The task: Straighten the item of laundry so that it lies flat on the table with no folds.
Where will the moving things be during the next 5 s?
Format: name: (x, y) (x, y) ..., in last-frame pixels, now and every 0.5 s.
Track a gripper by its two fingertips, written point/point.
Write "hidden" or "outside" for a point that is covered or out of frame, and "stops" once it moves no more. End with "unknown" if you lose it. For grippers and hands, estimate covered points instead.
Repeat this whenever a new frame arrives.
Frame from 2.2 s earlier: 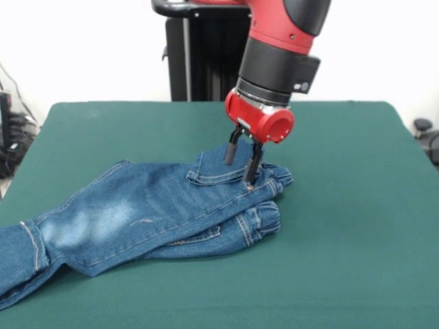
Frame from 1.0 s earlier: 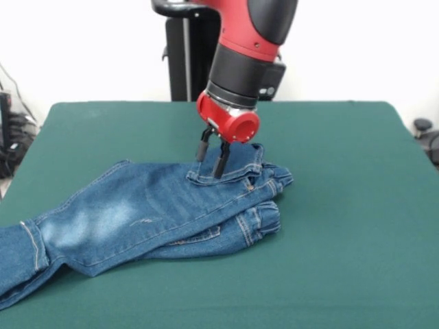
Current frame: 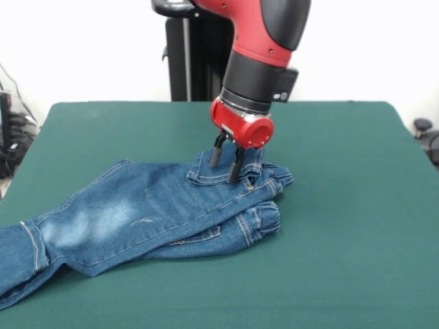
blue denim jeans: (147, 214) (147, 214) (147, 215) (147, 215) (147, 215) (147, 215) (148, 214) (158, 207) (177, 189) (182, 175) (186, 161)
gripper: (227, 181)/(213, 169) (225, 185)/(212, 173) (223, 193)/(210, 180) (216, 187)/(215, 186) (215, 187)/(215, 187) (215, 188)/(215, 188) (215, 188)/(215, 188) (230, 159)/(229, 159) (246, 104)/(246, 104) (231, 90)/(231, 90) (225, 86)/(225, 86)

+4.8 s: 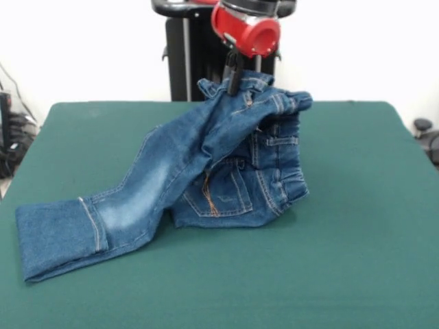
blue denim jeans: (180, 173) (202, 133) (237, 80) (234, 73) (226, 70) (218, 64) (220, 40) (221, 17) (209, 18) (179, 17) (112, 14)
gripper: (225, 90)/(225, 90) (244, 38)/(244, 38) outside outside outside outside outside outside outside outside outside

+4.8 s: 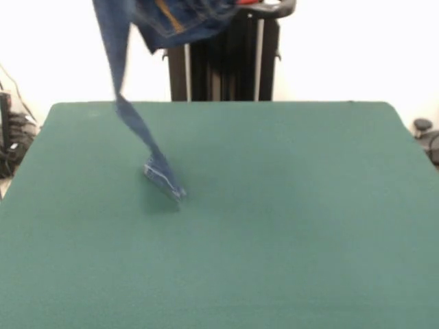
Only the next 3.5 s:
blue denim jeans: (145, 12) (79, 15) (40, 21) (27, 33) (13, 59) (5, 101) (4, 134) (3, 147)

